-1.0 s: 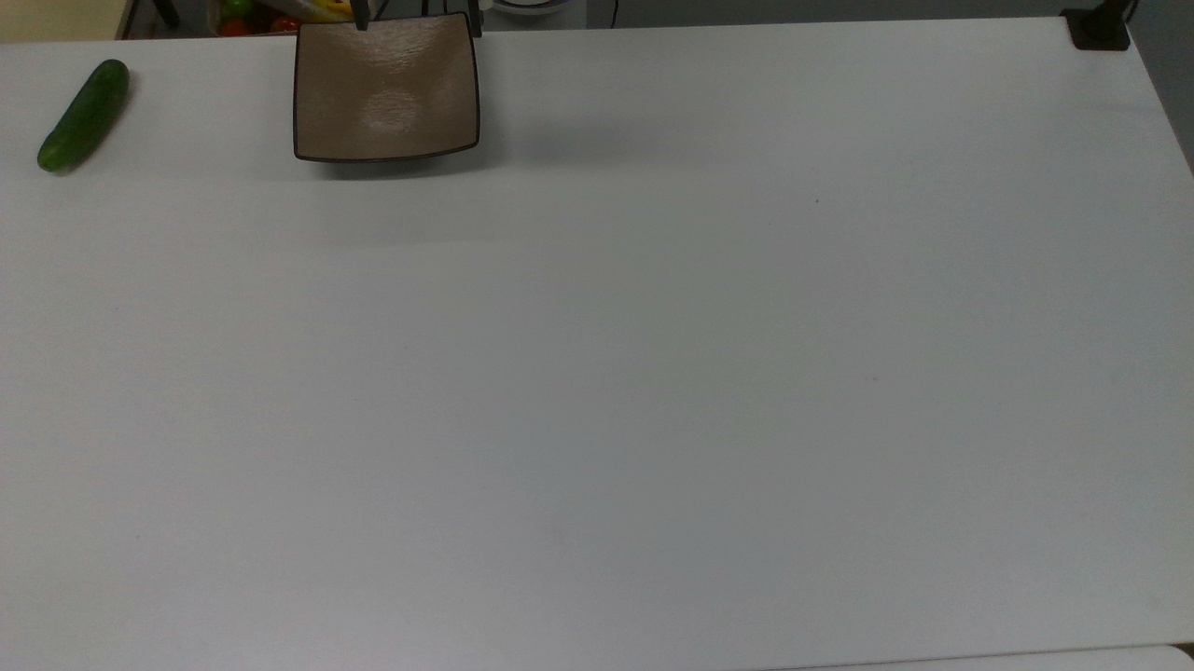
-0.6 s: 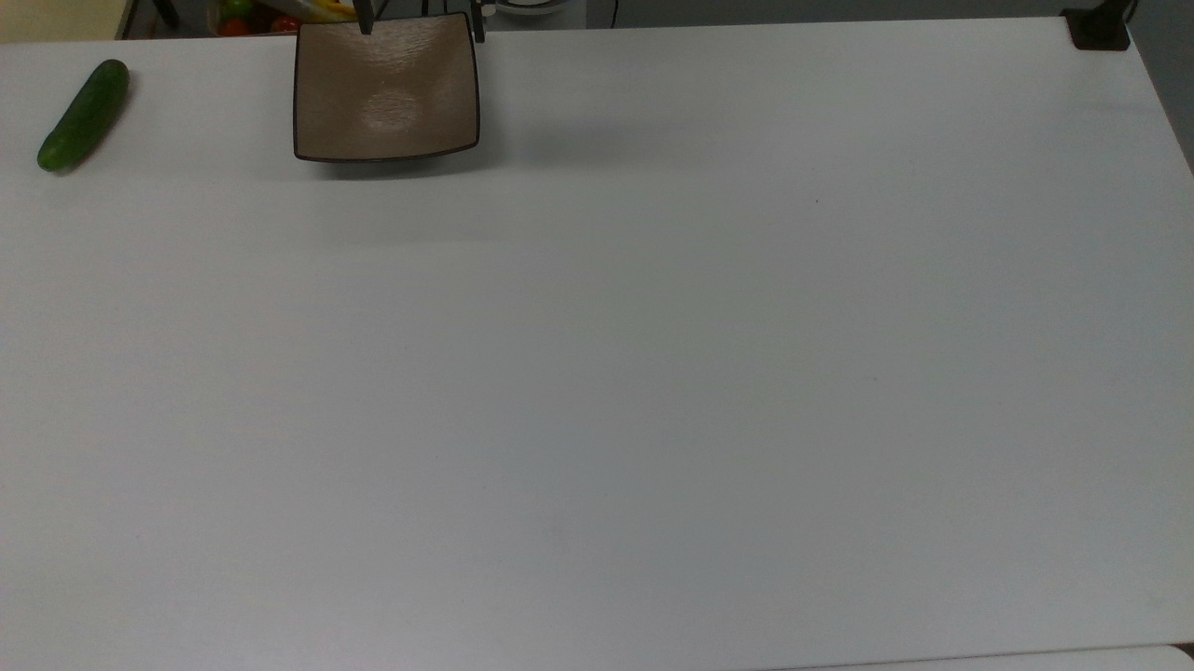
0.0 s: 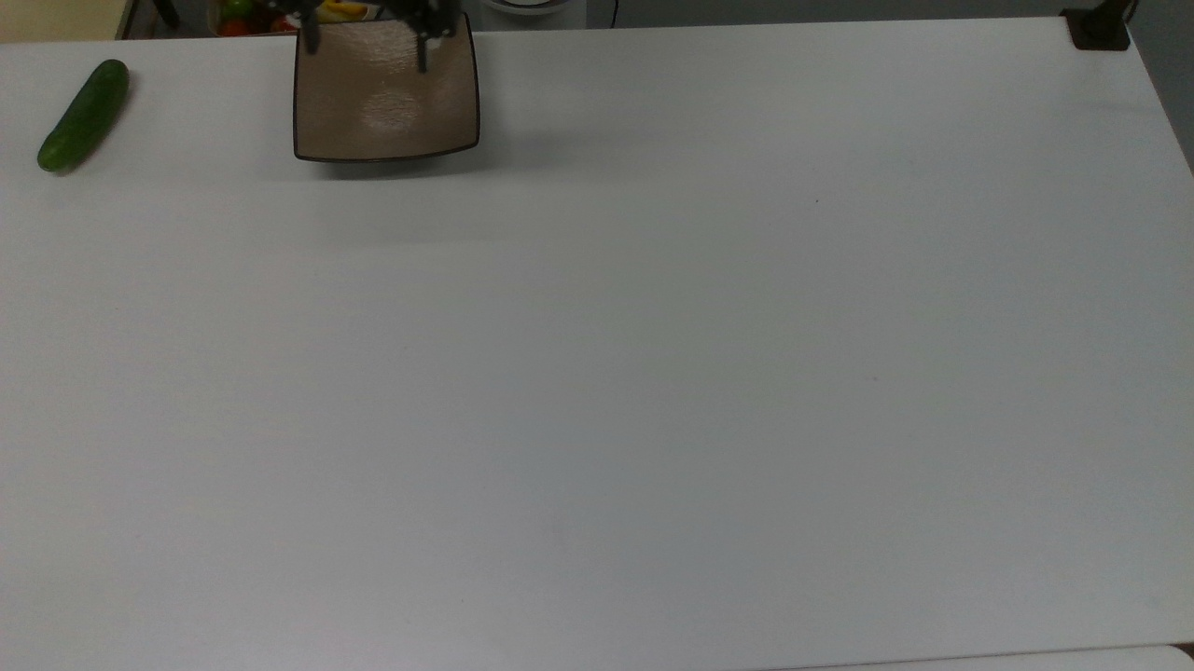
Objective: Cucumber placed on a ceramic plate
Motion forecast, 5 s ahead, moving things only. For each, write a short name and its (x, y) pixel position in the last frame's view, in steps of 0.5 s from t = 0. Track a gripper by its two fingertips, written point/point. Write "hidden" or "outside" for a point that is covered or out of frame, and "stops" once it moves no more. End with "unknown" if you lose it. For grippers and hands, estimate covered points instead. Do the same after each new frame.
green cucumber: (84, 116) (84, 116) (84, 116) (84, 116) (84, 116) (83, 117) (84, 119) (130, 108) (215, 88) (308, 96) (394, 99)
gripper: (320, 48)/(419, 64) (124, 34)/(222, 52) (53, 68)/(138, 92) (34, 76)/(113, 102) (39, 87)/(116, 113) (69, 108)/(107, 119) (71, 110)/(111, 121) (125, 105)/(166, 111) (208, 81)/(247, 82) (295, 88)/(332, 83) (288, 93)/(362, 83)

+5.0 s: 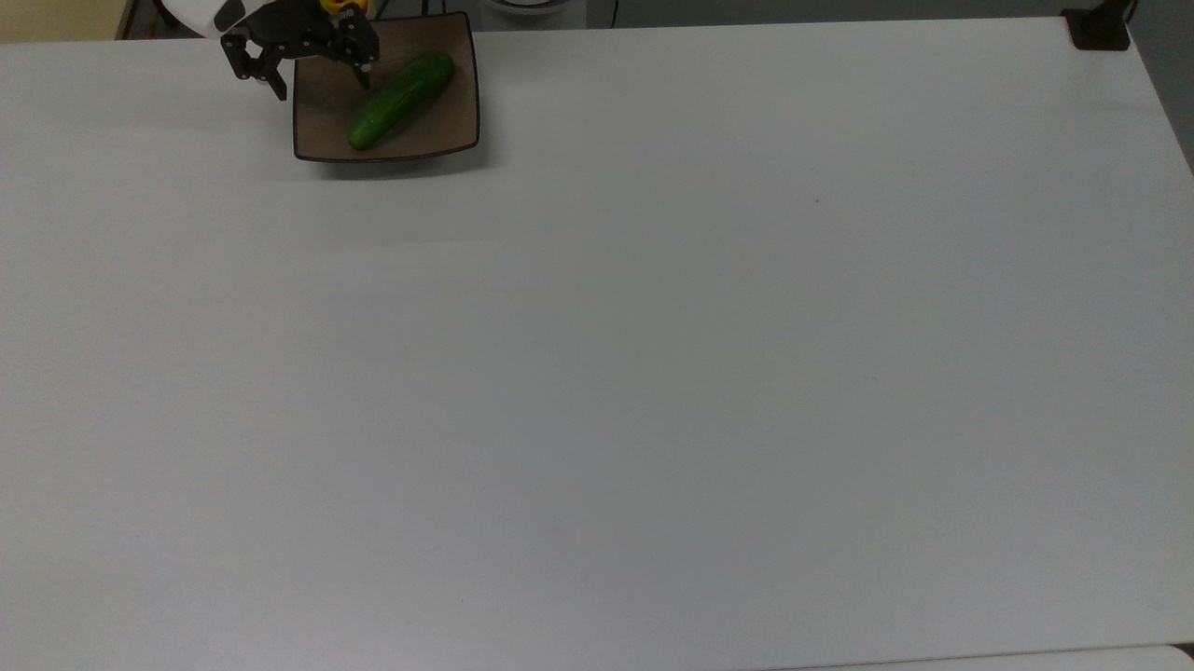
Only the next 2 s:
green cucumber: (401, 99) (383, 90) (392, 95) (388, 91) (379, 86)
gripper: (287, 94)/(362, 83) (304, 103)/(386, 104) (412, 55)/(505, 54) (459, 74)/(552, 71) (463, 102)/(558, 104)

